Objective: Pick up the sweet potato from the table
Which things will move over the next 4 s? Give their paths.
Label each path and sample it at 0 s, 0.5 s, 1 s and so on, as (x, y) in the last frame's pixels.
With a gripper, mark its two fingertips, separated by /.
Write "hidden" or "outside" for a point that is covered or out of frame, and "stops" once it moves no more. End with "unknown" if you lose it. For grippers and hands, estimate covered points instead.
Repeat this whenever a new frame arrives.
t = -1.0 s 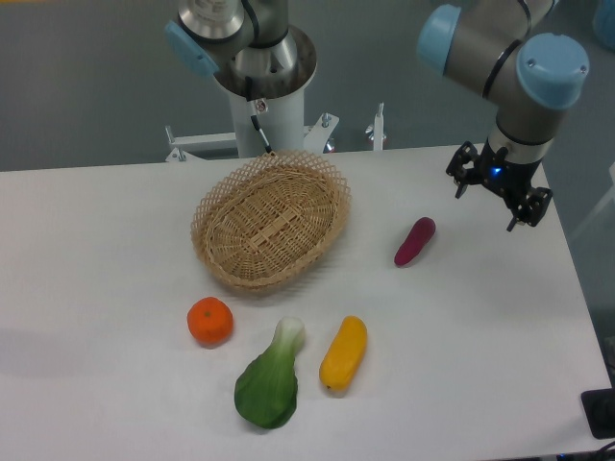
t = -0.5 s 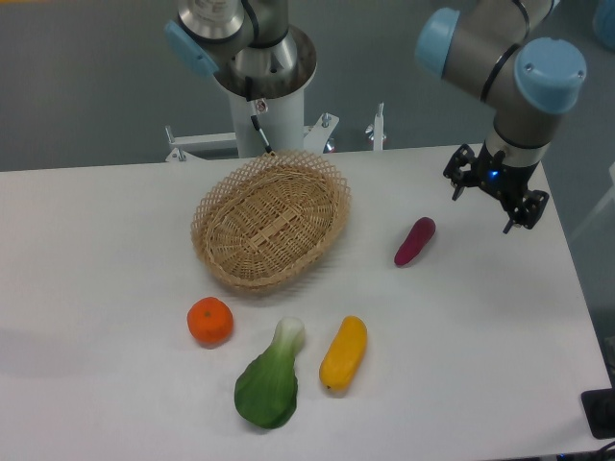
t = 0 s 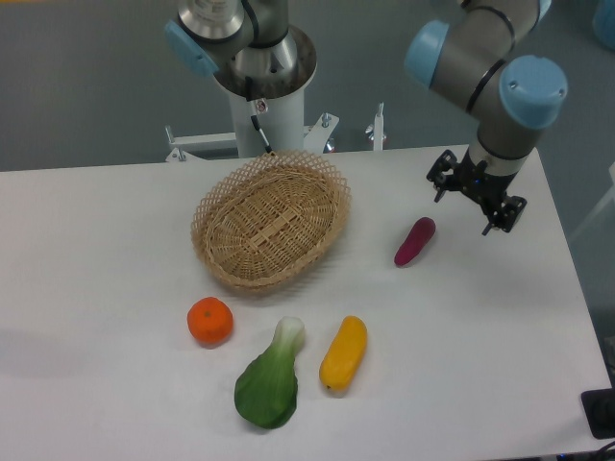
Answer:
purple sweet potato: (415, 241) (415, 241) (415, 241) (416, 239) (417, 237) (443, 230) (470, 222) (491, 217) (511, 212)
gripper: (486, 227)/(442, 198) (452, 240)/(412, 210) (431, 253)/(393, 224) (425, 258)/(394, 236) (420, 248)/(409, 240) (443, 239)/(438, 236) (479, 213)/(474, 211) (506, 222)/(499, 218) (518, 219)/(507, 214)

